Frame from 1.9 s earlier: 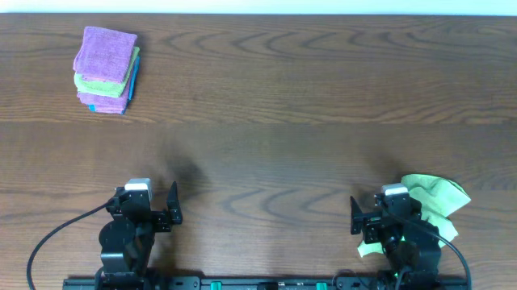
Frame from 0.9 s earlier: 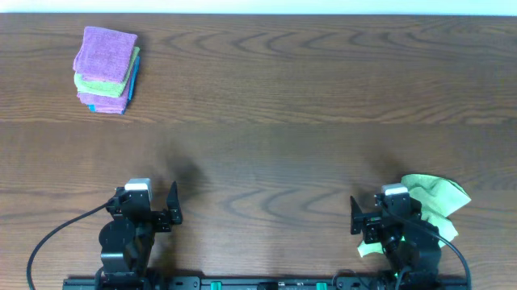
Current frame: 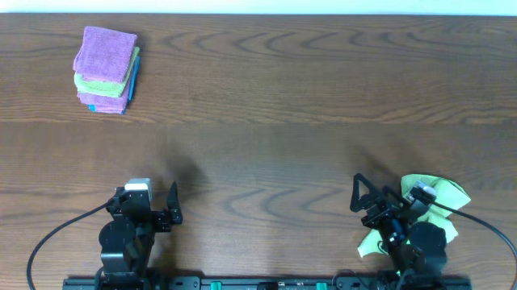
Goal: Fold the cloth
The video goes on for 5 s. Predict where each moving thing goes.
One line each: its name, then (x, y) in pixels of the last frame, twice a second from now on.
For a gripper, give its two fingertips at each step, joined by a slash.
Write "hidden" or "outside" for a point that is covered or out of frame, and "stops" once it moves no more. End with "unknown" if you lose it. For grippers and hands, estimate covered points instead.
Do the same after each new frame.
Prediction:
light green cloth: (417, 219) (417, 219) (417, 219) (417, 219) (415, 218) (410, 216) (410, 216) (405, 212) (369, 183) (283, 144) (241, 152)
robot's right gripper: (357, 176)/(382, 188) (353, 166)/(385, 183) (366, 184)/(407, 197) (401, 195)/(437, 221) (410, 213)/(410, 213) (391, 185)/(391, 185) (388, 170)/(412, 183) (405, 202)/(429, 220) (384, 180)/(384, 180) (295, 100)/(314, 102) (302, 108)/(337, 108)

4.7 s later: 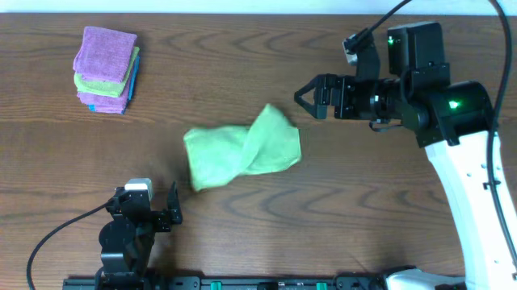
light green cloth: (242, 150) (240, 153) (240, 153) (240, 153) (240, 153) (240, 153) (240, 153) (240, 153) (240, 153) (245, 143) (250, 134)
robot's right gripper: (297, 97)/(332, 101) (296, 134)/(326, 131) (268, 137)/(289, 127) (258, 141)/(272, 131) (265, 136)/(265, 136) (250, 137)/(265, 125) (248, 142)/(255, 136) (246, 142)/(258, 133) (256, 150)/(258, 149) (247, 117)/(247, 117) (246, 62)/(283, 52)

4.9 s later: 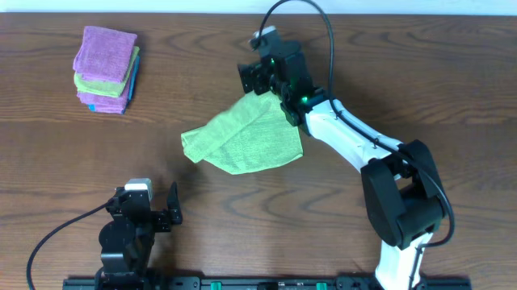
light green cloth: (250, 135) (250, 134) (250, 134) (256, 128) (267, 124) (280, 123) stops
robot's left gripper: (135, 184)/(175, 184) (135, 184)/(175, 184) (135, 184)/(175, 184) (135, 184)/(175, 184) (135, 184)/(175, 184) (135, 184)/(175, 184) (135, 184)/(175, 184) (135, 184)/(175, 184) (169, 186)/(201, 191) (196, 197)/(210, 192) (196, 172)/(211, 166)
robot's right gripper: (240, 64)/(274, 51) (272, 100)/(272, 100) (260, 111)/(260, 111) (265, 101)/(265, 101) (290, 101)/(290, 101) (315, 101)/(315, 101) (314, 75)/(336, 76) (328, 138)/(328, 138) (334, 217)/(334, 217) (340, 227)/(340, 227) (335, 219)/(335, 219)

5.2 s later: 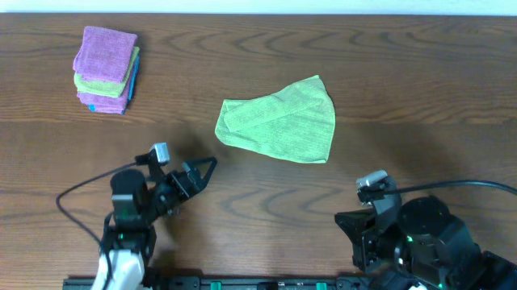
light green cloth: (282, 123) (282, 123) (282, 123) (282, 123) (282, 123) (282, 123) (282, 123) (282, 123) (277, 119) (268, 113) (263, 112)
robot's left gripper: (199, 169)/(215, 159) (215, 128)/(234, 118) (226, 130)/(248, 120) (222, 128)/(244, 117) (223, 126)/(245, 115) (228, 127)/(251, 115) (231, 118)/(246, 110) (235, 118)/(241, 115) (232, 110)/(233, 110) (198, 65)/(217, 53) (215, 110)/(219, 108)
robot's right gripper: (336, 218)/(336, 218) (339, 214)/(339, 214) (339, 214)/(339, 214) (339, 212)/(339, 212) (338, 211)/(338, 211) (338, 210)/(338, 210) (338, 210)/(338, 210) (338, 210)/(338, 210) (338, 209)/(338, 209) (333, 203)/(333, 203) (323, 170)/(323, 170)

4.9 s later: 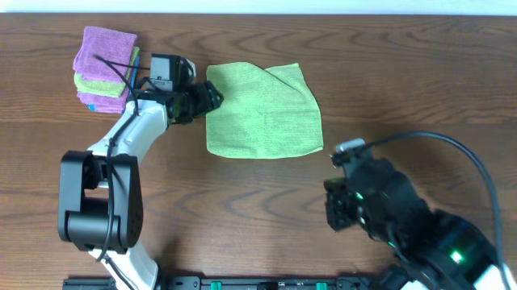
light green cloth: (263, 112) (263, 112) (263, 112) (263, 112) (263, 116) (262, 128) stops
robot's left gripper: (206, 108)/(223, 101) (218, 127)/(219, 127) (222, 134)/(223, 134) (223, 144)/(223, 144) (219, 152)/(220, 152) (215, 169)/(216, 169) (214, 162)/(215, 162) (189, 187)/(190, 186) (172, 180)/(185, 172) (189, 180)/(203, 170) (200, 174)/(211, 166)
robot's right gripper: (325, 181)/(325, 181) (326, 132)/(326, 132) (309, 134)/(309, 134) (316, 134)/(316, 134) (319, 152)/(319, 152) (320, 178)/(320, 178) (334, 163)/(334, 163) (352, 179)/(352, 179) (342, 179)/(350, 180) (329, 175)/(337, 177) (327, 176)/(334, 178)

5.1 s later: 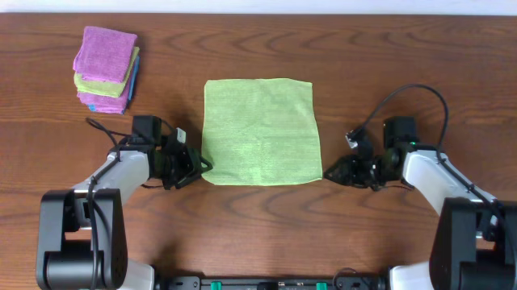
light green cloth: (261, 132) (261, 132) (261, 136) (260, 142) (260, 145) (260, 141) (260, 136) (260, 126) stops
robot's left gripper: (201, 174)/(211, 167) (208, 177)/(211, 175) (209, 177)/(210, 176) (209, 177)/(210, 177) (208, 196)/(208, 195) (203, 180)/(203, 179) (204, 146)/(204, 145) (204, 103)/(205, 103) (196, 130)/(206, 124) (198, 118)/(199, 117) (220, 117)/(221, 117)
robot's right gripper: (325, 175)/(332, 177) (320, 177)/(327, 178) (311, 176)/(319, 179) (312, 180)/(312, 180) (316, 198)/(316, 198) (324, 185)/(324, 185) (318, 152)/(318, 152) (314, 106)/(314, 106) (310, 124)/(317, 126) (314, 111)/(314, 111) (307, 116)/(307, 116)

